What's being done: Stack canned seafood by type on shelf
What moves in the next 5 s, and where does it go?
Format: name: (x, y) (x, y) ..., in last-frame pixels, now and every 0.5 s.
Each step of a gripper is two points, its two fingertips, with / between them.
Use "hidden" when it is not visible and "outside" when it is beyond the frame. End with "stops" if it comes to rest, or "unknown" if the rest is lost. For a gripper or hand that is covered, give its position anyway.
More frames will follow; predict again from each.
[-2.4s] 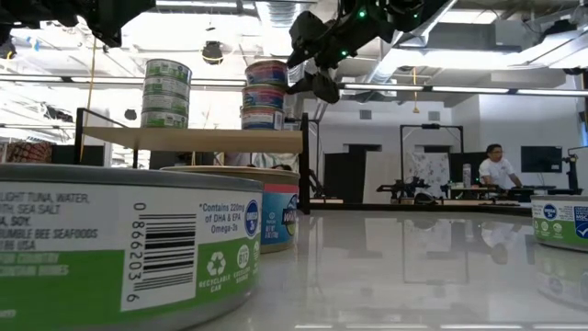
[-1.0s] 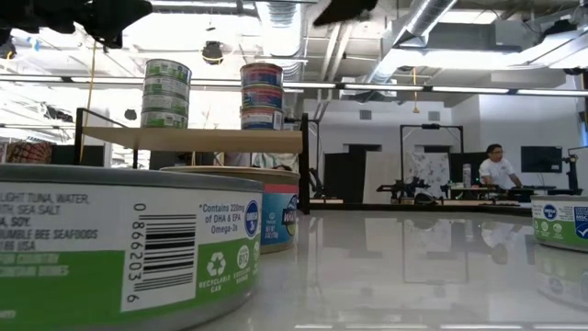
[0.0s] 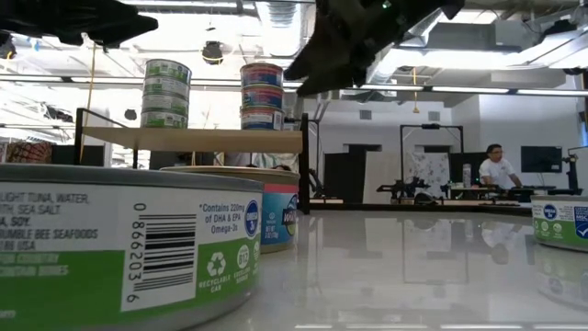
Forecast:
pink and blue salmon can: (230, 211) (230, 211) (230, 211) (230, 211) (230, 211) (235, 211) (282, 208) (320, 207) (328, 207) (324, 207) (319, 200)
robot's left gripper: (153, 22)/(137, 15) (142, 31)/(115, 12) (143, 21)/outside stops
robot's right gripper: (287, 80)/(298, 95) (291, 62)/(299, 90) (283, 77)/(292, 111) (277, 49)/(285, 96) (271, 99)/(283, 139) (256, 166)/(271, 189) (326, 202)/(334, 199) (337, 145)/(344, 153) (346, 173)/(353, 186) (343, 207)/(347, 212) (349, 216)/(350, 216)

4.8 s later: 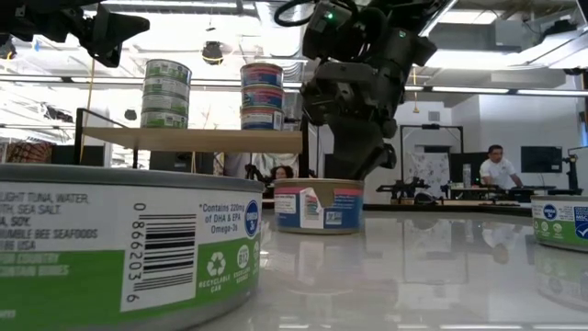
pink and blue salmon can: (319, 206) (319, 191) (310, 188) (307, 188) (305, 188) (304, 188) (280, 110) (267, 34) (265, 37) (266, 45) (264, 47)
robot's left gripper: (143, 21)/outside (143, 21)/outside (144, 22)/outside (145, 23)/outside (143, 20)/outside outside outside (122, 25)/outside (125, 35)/(85, 2) (132, 33)/(97, 3) (131, 31)/(95, 1)
robot's right gripper: (347, 214)/(350, 216) (366, 222)/(367, 222) (364, 171)/(366, 172) (340, 142)/(343, 147) (301, 161)/(320, 161) (304, 176)/(314, 174) (284, 103)/(291, 100) (264, 18)/(268, 0) (276, 51)/(275, 32) (272, 55)/(270, 36) (271, 60)/(268, 41)

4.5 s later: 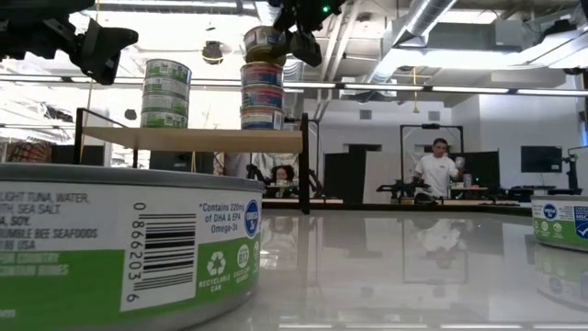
pink and blue salmon can: (266, 45) (264, 47) (264, 50) (265, 51) (267, 51) (267, 51) (266, 52) (263, 52) (262, 57) stops
robot's left gripper: (132, 33)/(97, 3) (131, 31)/(95, 1) (129, 17)/outside (130, 15)/outside (130, 16)/outside (130, 15)/outside (129, 13)/outside (129, 13)/outside (129, 13)/outside (129, 13)/outside (132, 17)/outside
robot's right gripper: (272, 55)/(270, 36) (271, 60)/(268, 41) (273, 65)/(270, 42) (276, 67)/(270, 43) (280, 65)/(274, 41) (284, 66)/(276, 42) (283, 67)/(273, 42) (281, 66)/(272, 41) (280, 66)/(271, 42) (280, 61)/(274, 38) (281, 53)/(280, 31)

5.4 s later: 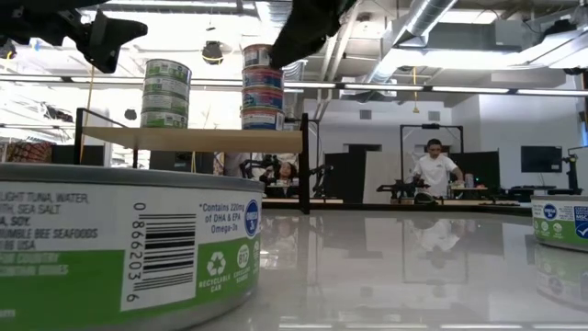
green and white tuna can: (108, 248) (108, 248) (108, 248) (171, 242) (241, 234) (278, 225) (315, 215) (325, 214) (333, 208) (334, 187) (327, 187)
robot's left gripper: (142, 26)/outside (145, 30)/outside (145, 29)/outside (144, 32)/outside (144, 33)/outside (140, 30)/outside (139, 34)/outside (138, 38)/(113, 4) stops
robot's right gripper: (271, 59)/(272, 69) (258, 73)/(261, 122) (199, 13)/(216, 73) (183, 151)/(206, 170) (306, 216)/(303, 201) (323, 161)/(320, 170) (324, 182)/(324, 194) (334, 205)/(335, 206) (340, 209)/(341, 209) (349, 206)/(350, 206) (346, 132)/(348, 134)

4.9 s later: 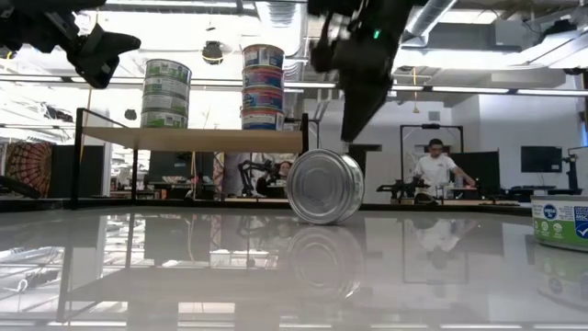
green and white tuna can: (325, 187) (334, 187) (330, 186) (326, 186) (277, 116) (230, 44) (231, 29) (228, 18) (210, 12) (171, 0) hidden
robot's left gripper: (135, 38)/(107, 4) (135, 39)/(107, 5) (125, 32)/outside (125, 34)/outside (153, 49)/(124, 29) (205, 12)/outside (217, 31)/(205, 32) (212, 26)/(204, 29) (191, 11)/(186, 14) outside outside
robot's right gripper: (346, 144)/(347, 145) (330, 143)/(342, 148) (347, 174)/(361, 170) (331, 194)/(338, 190) (245, 73)/(252, 71) (229, 44)/(238, 42) (218, 8)/(227, 7) outside outside (280, 17)/(296, 11) (302, 47)/(314, 42)

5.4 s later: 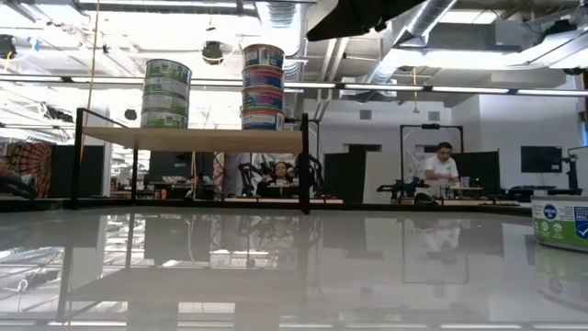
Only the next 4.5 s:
green and white tuna can: hidden hidden (167, 28) (168, 38) (169, 49) (170, 54) stops
robot's left gripper: outside outside (144, 13)/(143, 23) (160, 35)/(156, 45) (161, 48)/(157, 58) (160, 48)/(155, 60) (160, 44)/(151, 60) (153, 39)/(141, 53) (167, 13)/(145, 4) (183, 36)/(148, 16)
robot's right gripper: (308, 40)/(319, 37) (310, 47)/(320, 43) (303, 37)/(314, 36) (303, 39)/(313, 39) (303, 39)/(313, 39) (303, 39)/(313, 39) (303, 39)/(314, 39) (303, 39)/(314, 40) (335, 77)/(335, 92) (464, 124)/(447, 148)

